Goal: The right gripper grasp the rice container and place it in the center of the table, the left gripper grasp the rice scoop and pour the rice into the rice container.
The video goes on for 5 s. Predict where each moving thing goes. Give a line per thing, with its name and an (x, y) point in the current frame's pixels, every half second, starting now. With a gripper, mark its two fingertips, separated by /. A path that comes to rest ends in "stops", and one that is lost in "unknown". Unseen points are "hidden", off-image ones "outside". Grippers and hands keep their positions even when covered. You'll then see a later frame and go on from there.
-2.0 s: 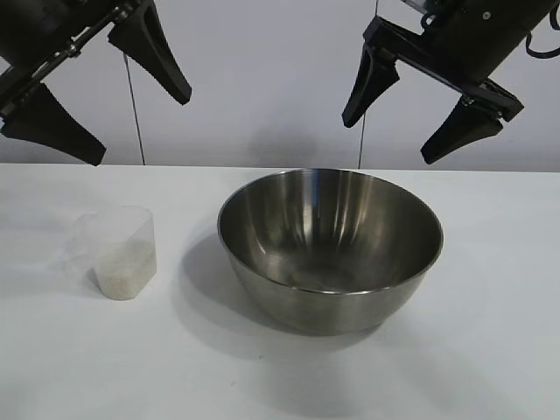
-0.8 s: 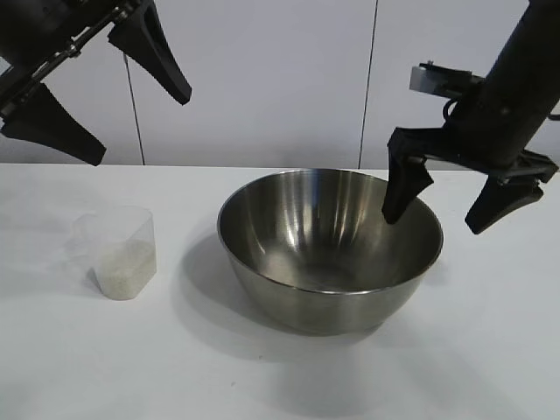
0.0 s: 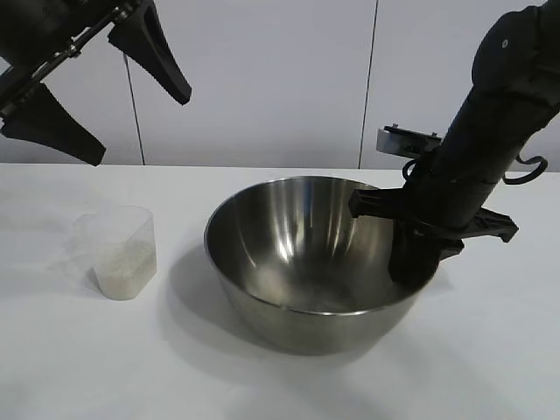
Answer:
stainless steel bowl: (320, 263) (317, 256) (309, 203) (274, 250) (266, 253) (266, 263) stops
robot's left gripper: (122, 147)/(173, 109) (122, 147)/(173, 109) (122, 147)/(173, 109) (122, 147)/(173, 109) (122, 147)/(173, 109) (122, 147)/(173, 109) (122, 147)/(173, 109) (119, 146)/(168, 116) (121, 134)/(169, 106) (31, 54)/(80, 68) outside/(23, 107)
robot's right gripper: (394, 281)/(395, 282) (399, 238)/(399, 238) (377, 225)/(378, 225) (347, 242)/(347, 242) (348, 263)/(349, 264) (331, 262)/(361, 266) (337, 140)/(388, 153) (379, 112)/(431, 131) stops

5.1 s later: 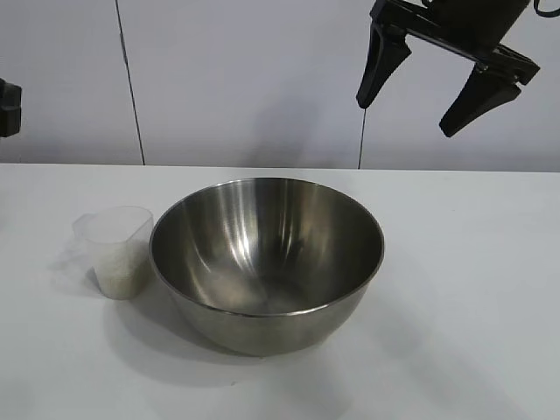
clear plastic rice scoop: (119, 250) (119, 250) (119, 250) (119, 250) (122, 249) (127, 248) (139, 245) (146, 237) (151, 235) (159, 236) (168, 234)
robot's left gripper: outside/(35, 134) (10, 255)/(54, 276) (31, 264)/(73, 283) (37, 247)/(77, 264) (56, 231)/(95, 248) (74, 229)/(111, 244) (87, 217)/(122, 228) (135, 207)/(138, 208) (141, 208)/(141, 208) (144, 245)/(144, 245) (132, 240)/(136, 242)
robot's right gripper: (378, 113)/(430, 131) (379, 113)/(430, 131) (379, 113)/(430, 131) (379, 114)/(430, 131) (379, 114)/(430, 131) (379, 114)/(430, 131) (378, 114)/(429, 131) (363, 121)/(414, 138) (362, 126)/(414, 143) stops

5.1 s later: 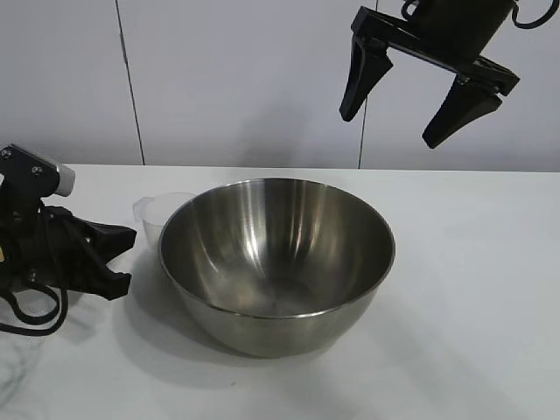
stainless steel bowl: (277, 266) (277, 266) (278, 266) (285, 268) stops
clear plastic rice scoop: (170, 234) (170, 234) (172, 234) (180, 233) (184, 233) (183, 232) (176, 222) (163, 190) (150, 115) (189, 143) (227, 171)
robot's left gripper: (123, 236)/(134, 242) (115, 225)/(139, 236) (122, 205)/(149, 217) (136, 228)/(160, 242) (144, 214)/(168, 227) (151, 219)/(171, 229) (166, 211)/(168, 212) (151, 133)/(151, 133) (143, 67)/(144, 67) (226, 97)/(226, 98) (279, 124)/(279, 124)

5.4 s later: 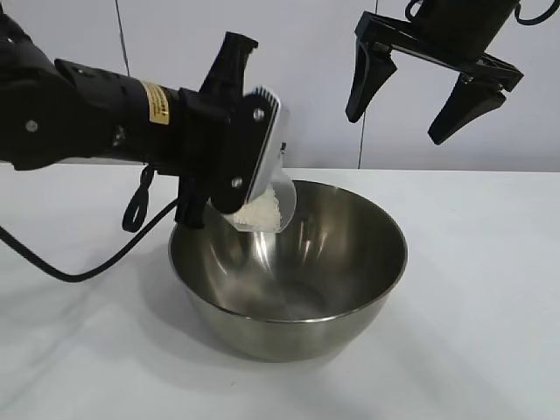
clear plastic rice scoop: (257, 193) (260, 192) (261, 192) (263, 192) (296, 165) (324, 89) hidden hidden (109, 198) (125, 232) (131, 245)
robot's left gripper: (294, 153)/(294, 153) (312, 160)/(312, 161) (320, 176)/(320, 176) (322, 176)/(321, 177) (352, 84)/(352, 85) outside outside (73, 154)/(73, 154) (107, 201)/(108, 202) (111, 228)/(113, 228) (73, 263)/(108, 278)

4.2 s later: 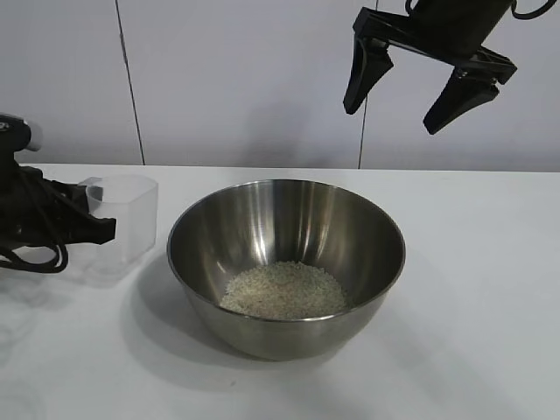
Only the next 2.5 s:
clear plastic rice scoop: (122, 222) (127, 241) (135, 246) stops
robot's left gripper: (111, 214)/(111, 215) (100, 231)/(118, 238) (34, 245)/(80, 263) outside (36, 93)/(90, 64) (98, 110)/(147, 78)
robot's right gripper: (365, 117)/(415, 129) (365, 117)/(415, 129) (366, 118)/(415, 130) (367, 120)/(416, 133) (361, 117)/(410, 132) (346, 109)/(395, 129)

